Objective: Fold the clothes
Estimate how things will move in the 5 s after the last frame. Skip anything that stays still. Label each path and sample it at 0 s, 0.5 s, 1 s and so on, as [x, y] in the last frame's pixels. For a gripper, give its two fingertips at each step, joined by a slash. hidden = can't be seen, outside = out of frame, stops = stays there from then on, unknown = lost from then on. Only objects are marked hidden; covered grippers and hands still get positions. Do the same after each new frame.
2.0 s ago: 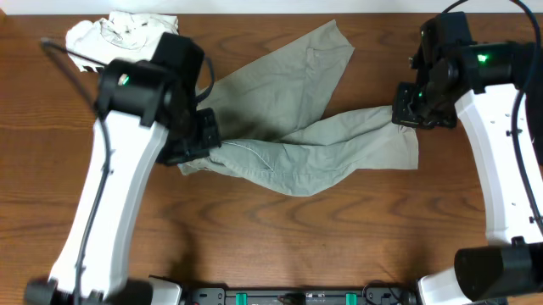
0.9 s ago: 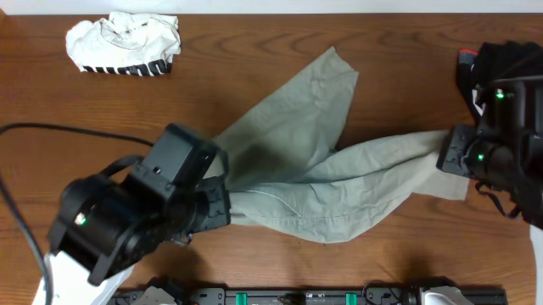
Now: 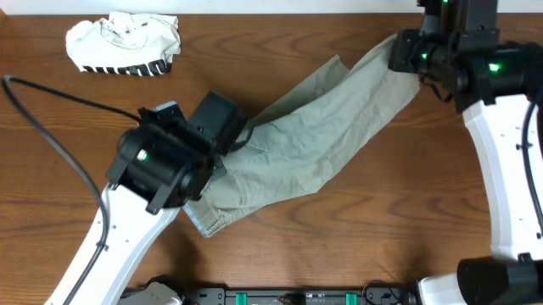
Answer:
grey-green trousers: [297, 144] [284, 140] [272, 141] [268, 140] [263, 142] [261, 144] [261, 144] [262, 144] [281, 143] [309, 142] [315, 142]
robot's left gripper: [185, 166]/[186, 166] [169, 152]/[170, 151] [176, 146]/[177, 145] [171, 147]/[171, 146] [149, 155]/[167, 144] [187, 158]/[199, 152] [224, 171]/[224, 171] [227, 198]/[228, 197] [226, 207]/[227, 206] [202, 186]/[203, 185] [205, 156]/[206, 156]
robot's right gripper: [395, 44]/[395, 44] [384, 38]/[384, 38] [354, 40]/[354, 40] [342, 37]/[342, 37] [327, 37]/[356, 37] [336, 70]/[347, 68] [322, 80]/[322, 80] [323, 97]/[323, 97] [347, 103]/[347, 103] [389, 127]/[389, 127] [393, 114]/[396, 115]

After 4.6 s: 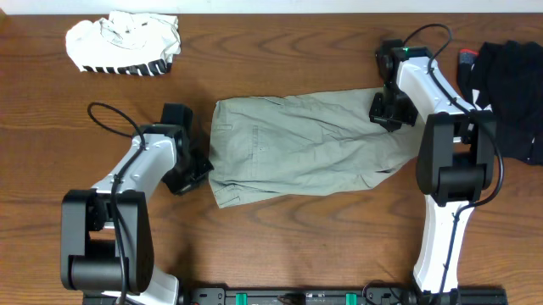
grey-green trousers: [315, 142] [315, 142] [315, 142] [315, 143] [313, 144] [310, 144] [310, 145] [310, 146] [304, 148] [296, 150] [288, 152]
robot's left gripper: [201, 183]/[201, 182] [219, 153]/[219, 152] [278, 162]/[279, 161] [276, 174]/[277, 174] [249, 182]/[250, 182] [221, 182]/[221, 182] [256, 130]/[257, 130] [278, 137]/[279, 136] [256, 147]/[256, 146] [238, 148]/[239, 148] [242, 128]/[243, 128]
robot's right gripper: [392, 130]/[392, 130] [386, 105]/[389, 106] [323, 143]/[326, 143] [330, 173]/[332, 173] [373, 169]/[379, 171] [416, 168]/[418, 168] [372, 97]/[380, 98] [339, 125]/[346, 126] [374, 124]/[382, 126] [420, 137]/[422, 137] [366, 96]/[375, 97]

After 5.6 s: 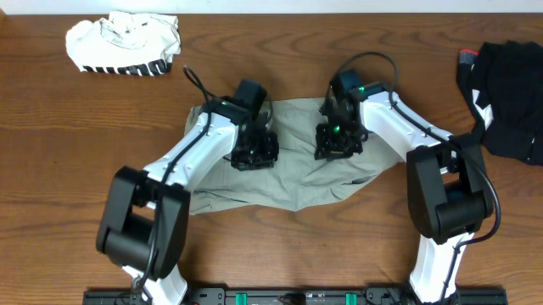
grey-green trousers: [289, 153] [292, 156] [291, 157] [289, 158] [289, 158] [289, 158] [289, 158] [289, 158] [288, 158] [281, 160] [273, 164]
robot's left gripper: [274, 168]/[275, 168] [249, 194]/[250, 194] [215, 193]/[216, 193] [196, 173]/[230, 167] stops
robot's right gripper: [317, 158]/[326, 159] [335, 167]/[344, 168] [383, 149]/[394, 150] [381, 129]/[420, 134] [385, 136]/[423, 140] [382, 143]/[415, 146] [393, 147]/[398, 147] [396, 147]/[396, 147] [386, 142]/[386, 142] [363, 151]/[363, 151] [358, 157]/[358, 157]

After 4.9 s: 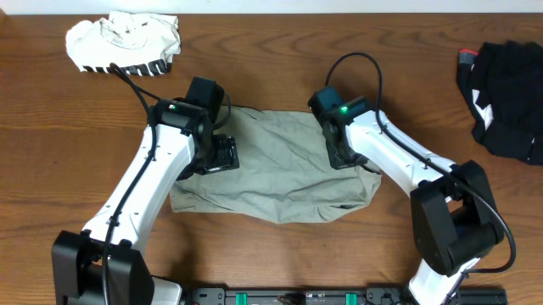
grey-green trousers: [274, 164] [268, 164] [265, 165] stops
robot's right gripper: [357, 158]/[357, 158] [334, 146]/[334, 146] [309, 164]/[309, 164] [290, 173]/[305, 171] [331, 120]/[338, 120] [325, 166]/[325, 166] [314, 193]/[314, 193] [299, 159]/[299, 159] [305, 157]/[305, 157] [313, 157]/[316, 157] [299, 196]/[302, 197]

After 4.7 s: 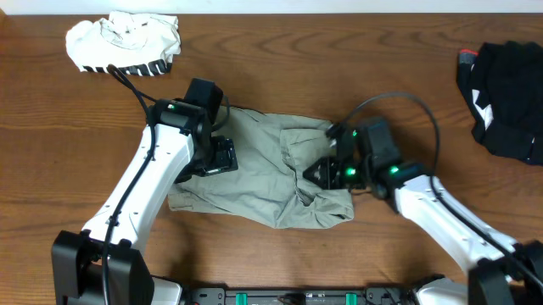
grey-green trousers: [264, 168] [264, 168] [264, 168] [264, 168] [264, 168] [272, 165] [286, 159] [334, 152] [332, 150] [318, 150] [305, 148]
robot's right gripper: [303, 176]/[306, 176] [298, 197]/[300, 197] [333, 150]/[348, 157] [335, 177]/[354, 187] [328, 176]/[341, 182] [325, 178]/[332, 180] [356, 177]/[356, 177] [415, 152]/[415, 152] [380, 142]/[380, 142] [349, 144]/[349, 144] [337, 143]/[337, 143]

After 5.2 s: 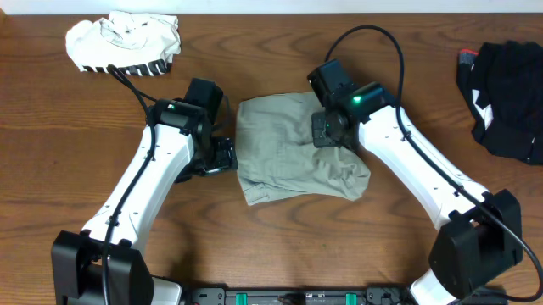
grey-green trousers: [300, 147] [302, 147] [309, 147] [320, 147] [322, 147] [322, 147] [322, 147] [322, 147] [318, 148] [314, 150] [312, 150]
robot's right gripper: [329, 135]/[329, 135] [339, 136]/[339, 136] [370, 131]/[377, 132] [372, 139]/[406, 140] [363, 141]/[399, 141] [349, 158]/[387, 147] [350, 164]/[384, 153] [367, 158]/[369, 158] [371, 150]/[371, 150] [341, 156]/[341, 156] [319, 160]/[327, 160]

